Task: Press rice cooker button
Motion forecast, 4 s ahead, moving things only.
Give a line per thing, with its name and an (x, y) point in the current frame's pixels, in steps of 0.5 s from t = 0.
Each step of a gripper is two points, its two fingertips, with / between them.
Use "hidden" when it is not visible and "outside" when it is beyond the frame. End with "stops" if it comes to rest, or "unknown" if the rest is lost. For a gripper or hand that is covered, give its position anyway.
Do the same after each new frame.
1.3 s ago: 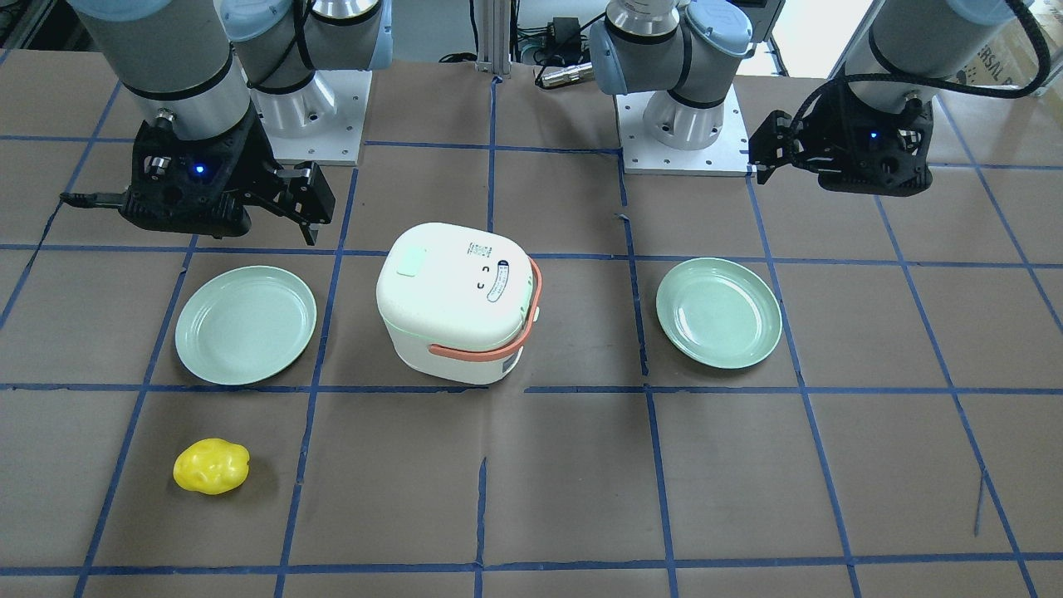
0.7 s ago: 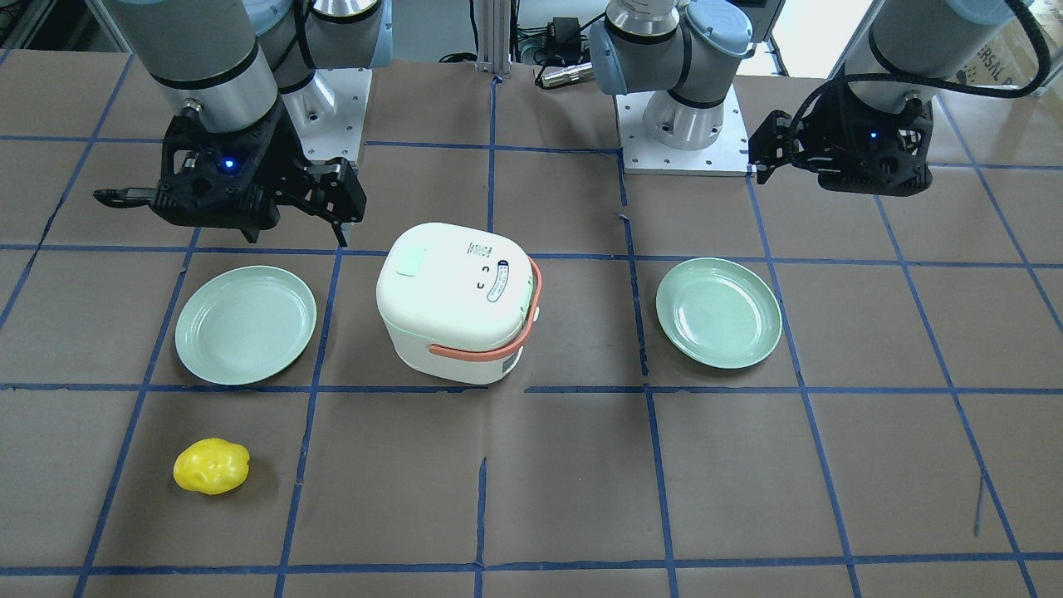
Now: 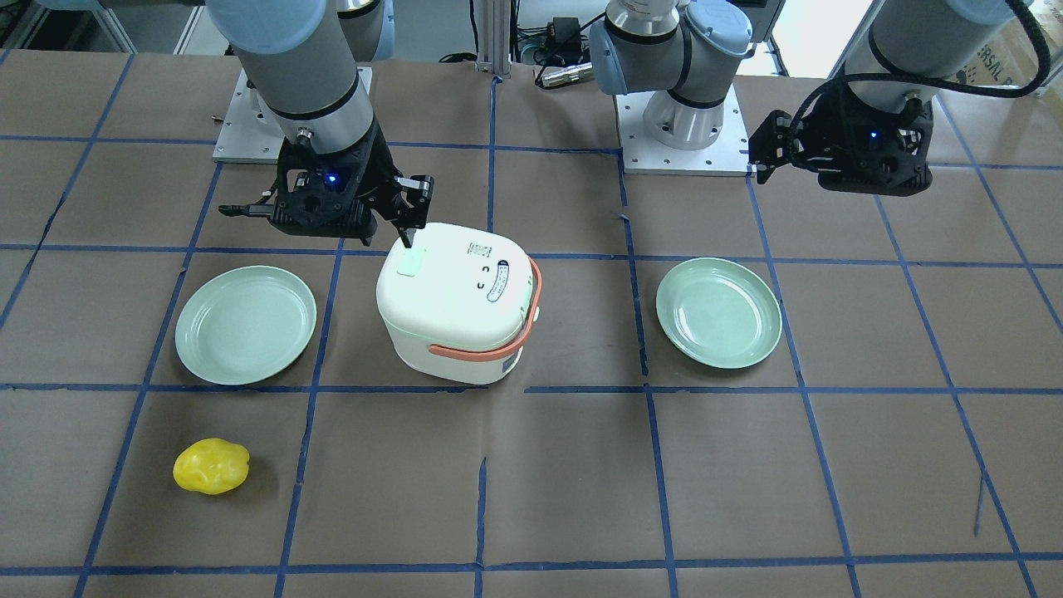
white rice cooker lid: (457, 284) (457, 284) (457, 284) (457, 284) (457, 284) (457, 284) (470, 277) (493, 264) (517, 251)
robot's right gripper: (409, 238)/(364, 237) (401, 238)/(394, 238) (406, 243)/(399, 242) (413, 244)/(407, 244) (414, 245)/(408, 245) (415, 252)/(409, 251) (415, 252)/(407, 251) (398, 247)/(338, 242) (325, 260)/(235, 254)

